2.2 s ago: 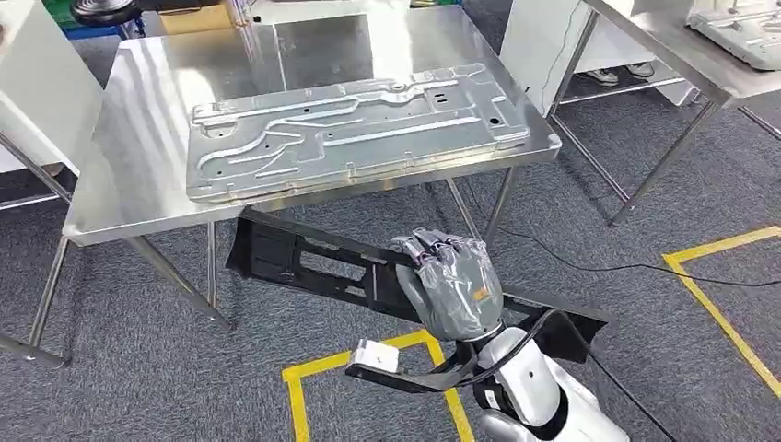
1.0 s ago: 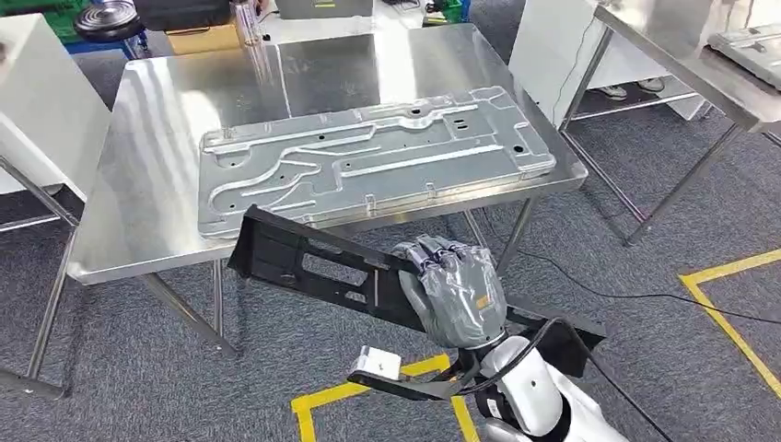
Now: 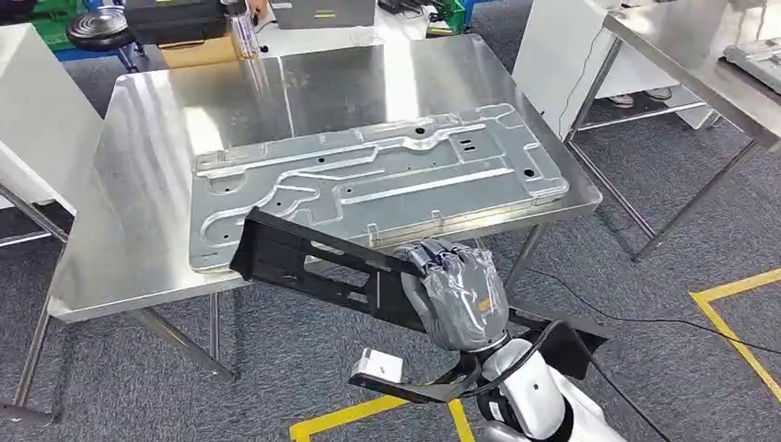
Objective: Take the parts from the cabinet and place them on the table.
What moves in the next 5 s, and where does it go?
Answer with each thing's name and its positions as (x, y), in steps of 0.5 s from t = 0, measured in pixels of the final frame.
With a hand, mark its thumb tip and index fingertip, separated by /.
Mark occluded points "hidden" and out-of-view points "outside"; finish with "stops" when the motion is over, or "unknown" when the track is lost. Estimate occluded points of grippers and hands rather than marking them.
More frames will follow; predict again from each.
laptop user's left hand (as seen): (262, 16)/(254, 23) (258, 21)/(249, 27) (254, 26)/(245, 31) (250, 32)/(240, 35) (259, 39)/(249, 43) (258, 46)/(248, 51) (257, 52)/(247, 57) (264, 55)/(254, 59) (259, 60)/(249, 65) (270, 69)/(261, 74) (268, 72)/(258, 77)
laptop user's right hand (as seen): outside outside outside (393, 2)/(399, 5) (398, 9)/(404, 12) (396, 13)/(402, 16) (398, 15)/(404, 20) (408, 19)/(414, 24) (406, 22)/(412, 27) (419, 34)/(425, 39) (420, 34)/(427, 39)

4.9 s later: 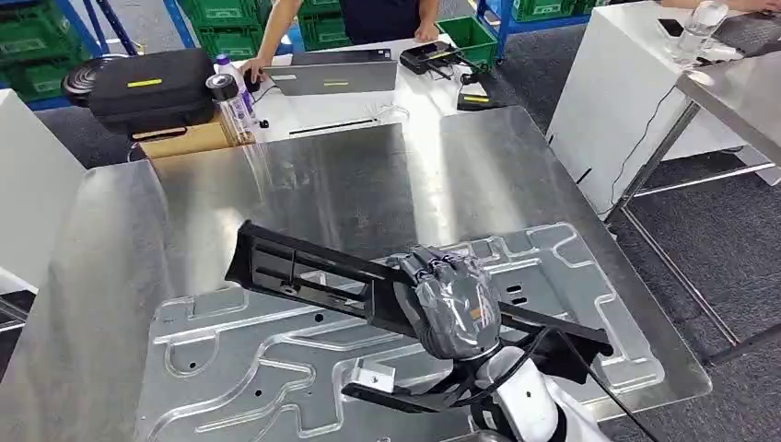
black plastic panel: (412, 304) (400, 313) (365, 320) (334, 313) (330, 269) (317, 232) (327, 197) (336, 165) (346, 137) (358, 113) (365, 92)
right robot hand: (394, 283)/(388, 259) (384, 297)/(384, 238) (371, 312)/(389, 225) (362, 322)/(390, 217) (363, 325)/(390, 219) (363, 326)/(389, 220) (362, 322)/(386, 220) (365, 318)/(389, 221) (373, 306)/(398, 211) (382, 292)/(405, 195) (387, 283)/(411, 183)
laptop user's left hand (as seen): (264, 76)/(254, 81) (279, 76)/(269, 81) (252, 81)/(240, 87) (235, 78)/(223, 84) (237, 60)/(226, 66) (236, 46)/(225, 53) (245, 34)/(235, 39) (255, 22)/(245, 27) (265, 12)/(256, 17) (271, 6)/(262, 12) outside
laptop user's right hand (as seen): (415, 37)/(421, 42) (434, 40)/(441, 45) (410, 36)/(416, 41) (395, 33)/(402, 38) (391, 24)/(398, 29) (386, 10)/(392, 15) (389, 4)/(395, 8) outside outside outside outside

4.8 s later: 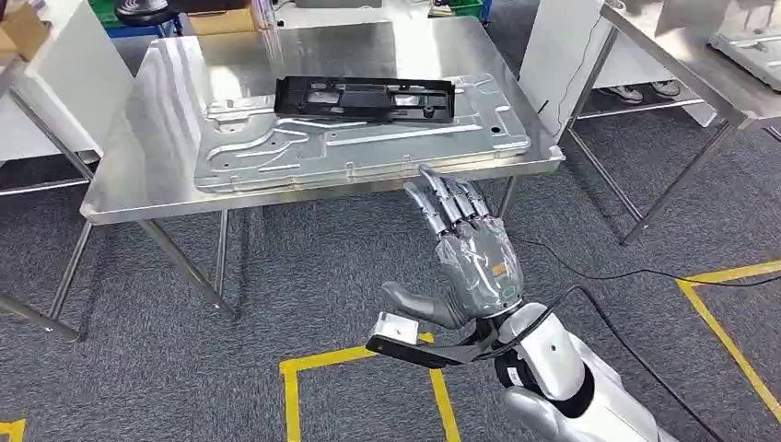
black plastic panel: (365, 100) (366, 81) (369, 61) (340, 57) (311, 52) (244, 64) (168, 79) (88, 100) (18, 124) (0, 144) hidden
right robot hand: (383, 286)/(406, 184) (392, 280)/(419, 182) (399, 280)/(425, 186) (420, 277)/(446, 196) (440, 274)/(467, 207) outside outside outside outside outside outside
operator's left hand (as seen): outside outside outside outside (746, 149)/(757, 147) (679, 141)/(685, 139) (595, 130)/(594, 130) (516, 118)/(510, 118) (445, 105)/(438, 104) (388, 101)/(381, 99) (330, 103)/(321, 102)
operator's right hand (as seen): outside outside outside outside outside outside outside (687, 201)/(699, 204) (603, 167)/(615, 167) (540, 144)/(550, 144) (480, 130)/(490, 129)

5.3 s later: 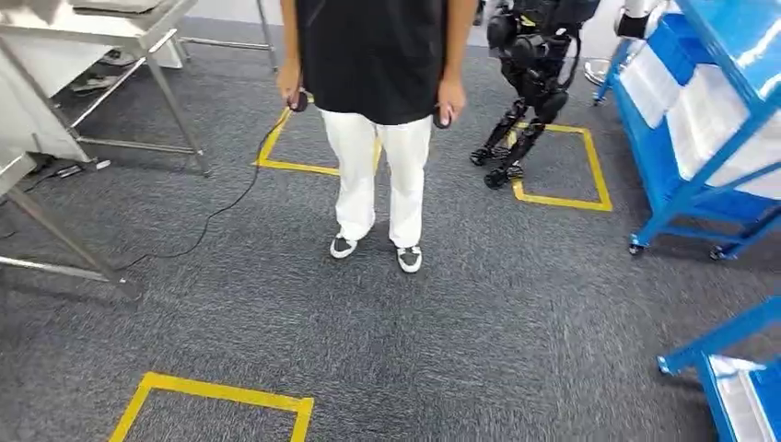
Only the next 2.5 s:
operator's left hand (as seen): (294, 105)/(286, 104) (215, 121)/(206, 120) (147, 137)/(138, 136) outside outside outside
operator's right hand (as seen): (444, 122)/(454, 121) (371, 119)/(381, 117) (314, 119)/(323, 117) (249, 131)/(258, 130) (181, 145)/(191, 146) (95, 181)/(107, 181)

